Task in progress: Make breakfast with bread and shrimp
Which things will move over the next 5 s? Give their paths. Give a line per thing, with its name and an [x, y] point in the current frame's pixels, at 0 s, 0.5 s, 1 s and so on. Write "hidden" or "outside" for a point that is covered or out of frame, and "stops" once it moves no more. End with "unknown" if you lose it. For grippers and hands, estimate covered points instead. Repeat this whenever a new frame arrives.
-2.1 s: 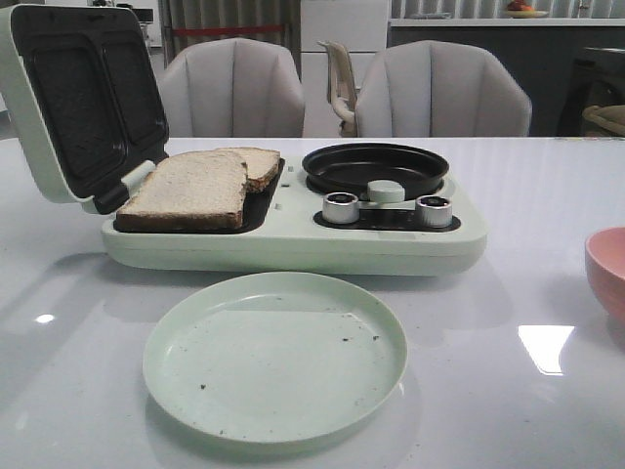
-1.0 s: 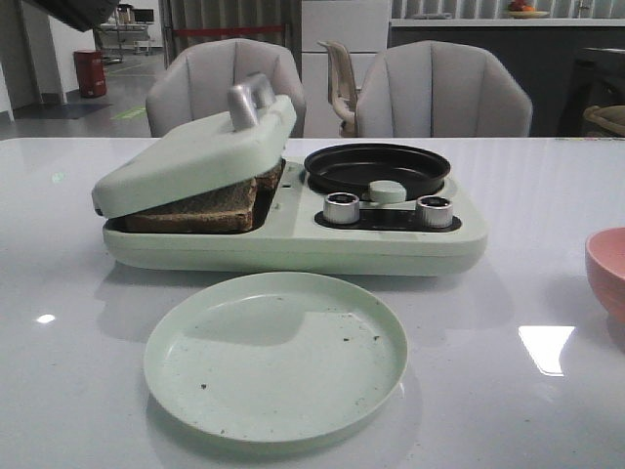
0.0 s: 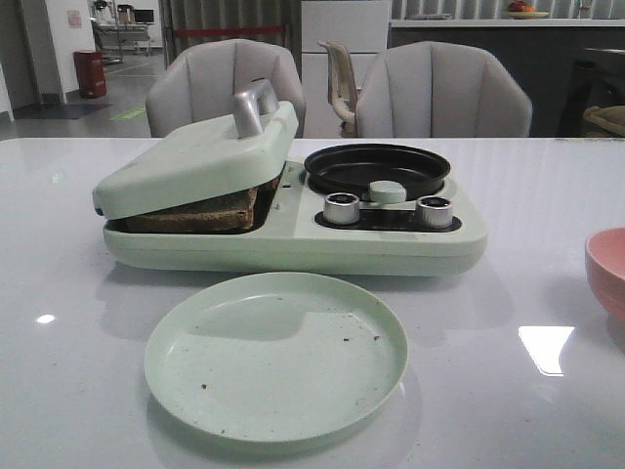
pink bowl: [613, 272] [613, 272] [613, 272] [613, 272] [613, 271] [607, 264] [587, 147] [518, 30] [428, 7] [390, 7] [433, 16]
orange and white shrimp: hidden hidden hidden hidden hidden hidden [607, 138] [528, 45] [434, 17] [366, 74] [349, 161]
orange and white shrimp: hidden hidden hidden hidden hidden hidden [594, 133] [518, 44] [421, 18] [363, 82] [349, 181]

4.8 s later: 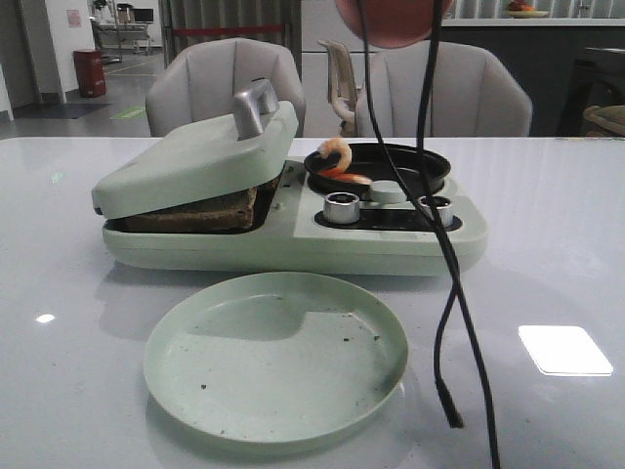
pink bowl: [393, 12] [491, 23] [578, 161] [611, 251] [610, 274] stops
orange and white shrimp: [335, 156] [368, 168] stops

